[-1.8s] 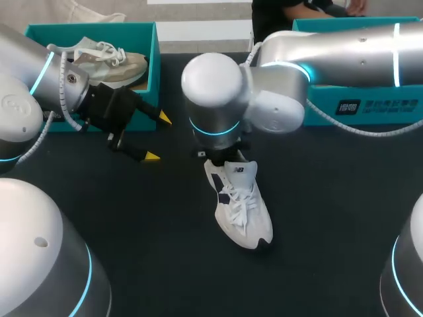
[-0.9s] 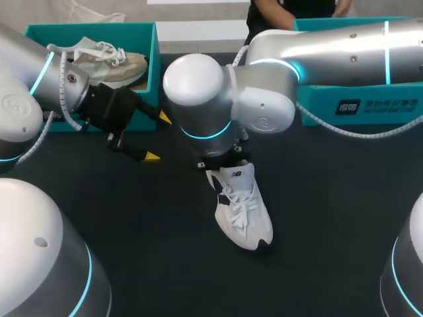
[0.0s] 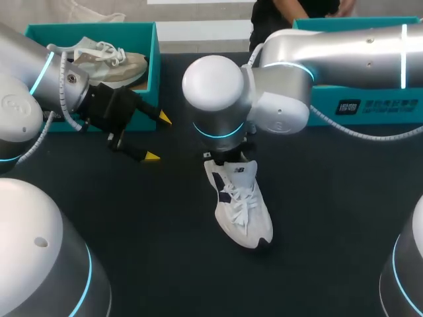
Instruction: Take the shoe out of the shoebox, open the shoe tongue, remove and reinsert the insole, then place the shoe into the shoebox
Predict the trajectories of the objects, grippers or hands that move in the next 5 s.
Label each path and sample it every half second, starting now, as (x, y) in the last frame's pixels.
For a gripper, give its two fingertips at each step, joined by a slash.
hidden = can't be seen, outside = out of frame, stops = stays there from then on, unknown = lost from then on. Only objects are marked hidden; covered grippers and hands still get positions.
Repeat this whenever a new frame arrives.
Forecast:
robot's right gripper: (228, 168)/(228, 168) (232, 172)/(232, 172) (235, 187)/(235, 187) (232, 175)/(232, 175) (230, 179)/(232, 178) (218, 177)/(245, 174) (216, 175)/(250, 171) (216, 169)/(255, 164) (223, 179)/(252, 178) (229, 177)/(247, 176) (229, 169)/(240, 168)

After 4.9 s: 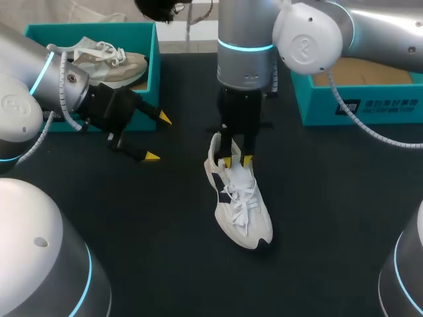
robot's right gripper: (230, 170)/(240, 169) (226, 175)/(242, 173) (221, 184)/(252, 182) (222, 180)/(250, 178) (225, 183)/(245, 182) (223, 180)/(244, 179) (224, 175)/(241, 174) (228, 168)/(243, 167) (231, 168)/(237, 167) (230, 164)/(240, 163) (228, 155)/(240, 152)

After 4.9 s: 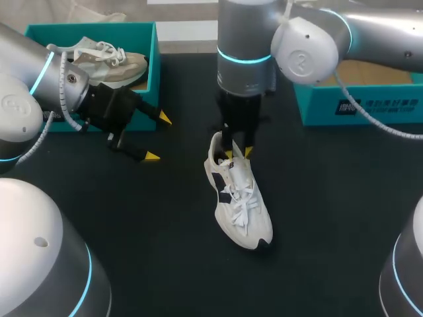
white sneaker: (238, 193) (238, 193) (238, 193) (238, 193) (238, 193) (236, 192) (234, 188) (249, 161) (272, 129) (296, 112) (328, 98)
robot's right gripper: (231, 161)/(242, 159) (216, 153)/(241, 135) (225, 140)/(241, 113) (219, 148)/(219, 119) (227, 149)/(223, 131) (225, 152)/(223, 142) (223, 148)/(223, 144) (230, 115)/(230, 111) (257, 71)/(256, 67) (258, 67)/(257, 63) (301, 53)/(300, 49)

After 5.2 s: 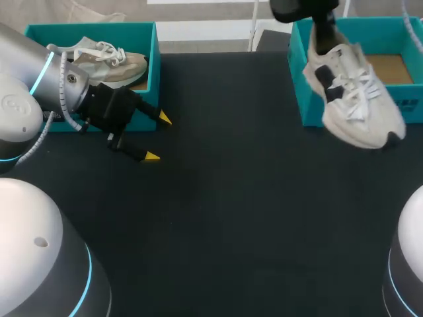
white sneaker: (354, 88) (380, 74) (396, 67) (416, 49) (418, 34) (418, 52) (418, 69) (403, 56) (388, 44) (386, 42) (382, 47)
robot's right gripper: (325, 44)/(324, 40) (353, 30)/(352, 26) (362, 26)/(361, 22) (409, 10)/(408, 6) outside outside outside outside outside outside outside

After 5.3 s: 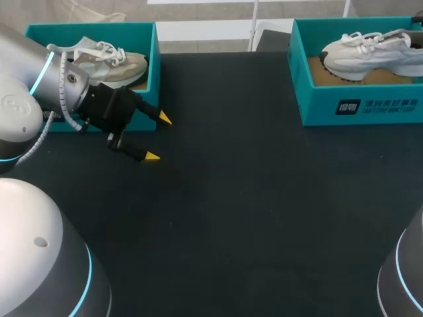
white sneaker: (378, 56) (373, 71) (375, 82) (375, 88) stops
robot's left gripper: (168, 129)/(159, 160) (168, 129)/(159, 160) (168, 129)/(159, 160) (168, 129)/(159, 160) (168, 129)/(159, 160) (168, 129)/(159, 160) (168, 129)/(159, 160) (168, 129)/(159, 160) (168, 129)/(159, 160) (154, 110)/(136, 141) (139, 99)/(109, 120)
robot's right gripper: outside outside outside (420, 88)/outside (410, 66)/outside (401, 50)/outside (402, 49)/outside (396, 55)/outside (392, 65)/outside stops

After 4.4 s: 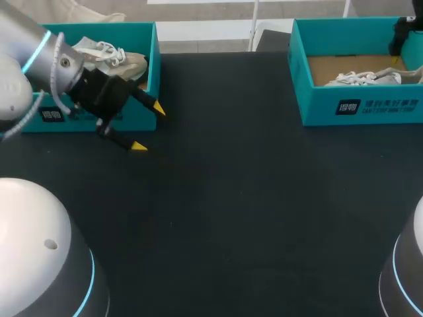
robot's left gripper: (161, 119)/(145, 150) (138, 98)/(110, 122) (131, 90)/(98, 103) (103, 71)/(71, 73) (99, 68)/(66, 71) (73, 54)/(42, 51) (74, 57)/(42, 54) (65, 56)/(34, 53) (67, 55)/(41, 53) (64, 60)/(40, 58) (67, 69)/(45, 67)

